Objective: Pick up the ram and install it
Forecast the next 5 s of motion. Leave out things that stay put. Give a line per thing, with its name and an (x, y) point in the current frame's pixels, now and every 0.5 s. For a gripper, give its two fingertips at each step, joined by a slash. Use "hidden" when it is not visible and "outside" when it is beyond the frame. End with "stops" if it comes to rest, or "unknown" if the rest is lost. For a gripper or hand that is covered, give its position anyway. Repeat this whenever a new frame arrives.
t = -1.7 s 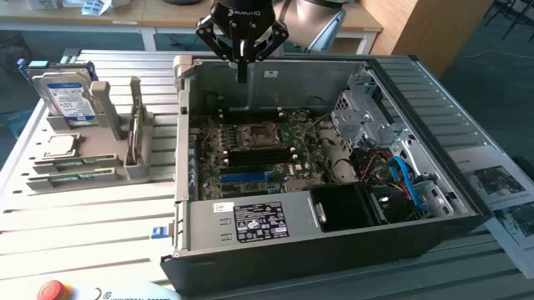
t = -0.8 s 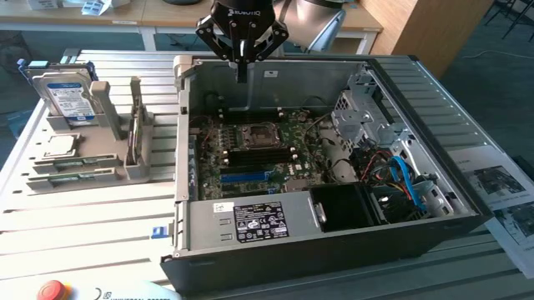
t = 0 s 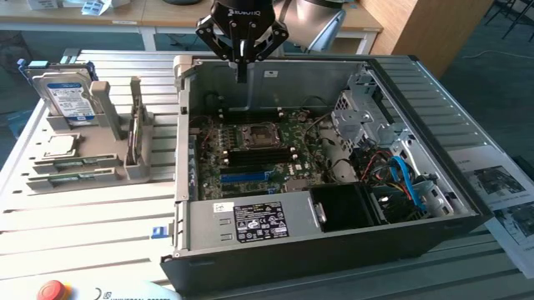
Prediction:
gripper: (240, 81)/(239, 81) (237, 81)/(236, 81) (231, 82)/(230, 82) (223, 82)/(223, 82) (218, 82)/(218, 82) (213, 82)/(213, 82) (207, 82)/(207, 82) (201, 82)/(200, 82) (193, 83)/(193, 83) (184, 83)/(184, 83) (176, 83)/(176, 83)

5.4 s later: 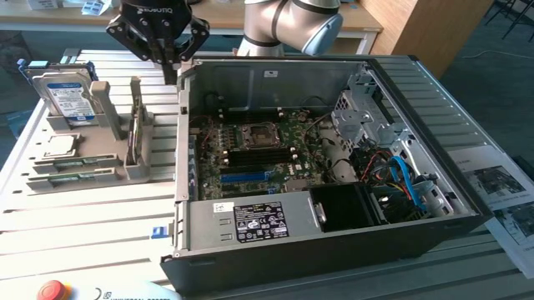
gripper: (170, 83)/(169, 83) (162, 84)/(161, 84) (153, 84)/(153, 84) (145, 84)/(144, 84) (136, 84)/(135, 84) (127, 85)/(126, 85) (117, 85)/(116, 85) (106, 85)/(105, 85) (95, 86)/(95, 86) (84, 86)/(84, 86) (71, 86)/(70, 86)

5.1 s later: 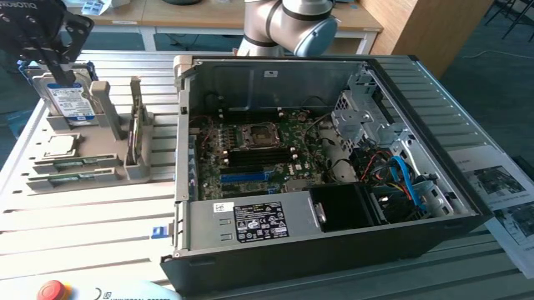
gripper: (69, 86)/(68, 86) (57, 87)/(57, 87) (48, 87)/(47, 87) (47, 87)/(47, 87) (47, 87)/(47, 87) (48, 85)/(48, 85) (49, 83)/(49, 83) (51, 81)/(50, 81) stops

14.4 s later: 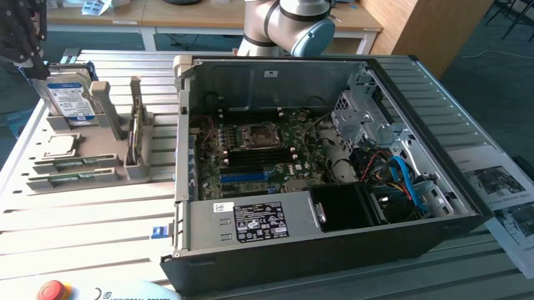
gripper: (42, 80)/(42, 80) (42, 80)/(42, 81) (42, 80)/(42, 81) (42, 80)/(42, 81) (42, 81)/(42, 81) (42, 81)/(42, 81) (42, 81)/(42, 81) (43, 82)/(42, 82) (44, 85)/(44, 85) (46, 88)/(46, 88) (48, 90)/(48, 90)

